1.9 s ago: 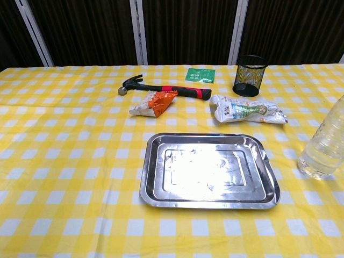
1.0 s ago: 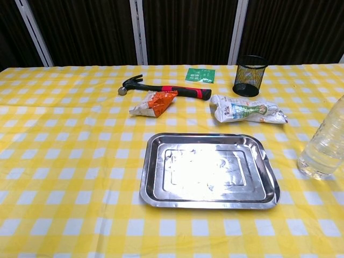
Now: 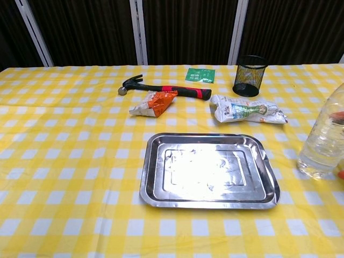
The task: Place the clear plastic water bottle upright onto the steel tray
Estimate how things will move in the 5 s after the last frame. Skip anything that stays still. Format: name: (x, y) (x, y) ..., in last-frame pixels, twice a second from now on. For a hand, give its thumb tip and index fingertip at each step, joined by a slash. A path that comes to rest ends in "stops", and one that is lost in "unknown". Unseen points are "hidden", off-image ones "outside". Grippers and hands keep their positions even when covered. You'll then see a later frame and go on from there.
clear plastic water bottle: (330, 130) (332, 136) (329, 135) (301, 117) (291, 84) (314, 25) (285, 110) (304, 46) (326, 22) (289, 67) (217, 71)
right robot hand: (338, 174)/(329, 116) (317, 162)/(315, 132) (306, 151)/(305, 137) (273, 147)/(271, 132) (256, 129)/(253, 114) (284, 46)/(277, 33) (253, 153)/(248, 139) (269, 84)/(260, 68) (313, 26)/(306, 19) (254, 111)/(247, 95) (184, 118)/(188, 95)

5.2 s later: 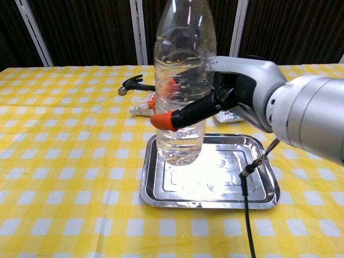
clear plastic water bottle: (183, 73) (320, 86) (334, 101) (332, 93) (337, 95) (337, 127) (260, 102) (246, 119) (236, 126) (231, 137) (233, 137)
right robot hand: (152, 120)/(160, 95) (292, 113)/(289, 98) (314, 121)/(305, 106) (305, 120)/(298, 106) (312, 114)/(309, 102) (337, 118)/(334, 104) (232, 138)/(229, 123) (220, 149)/(220, 134) (209, 158)/(210, 139) (206, 184)/(212, 135) (258, 173)/(254, 118)

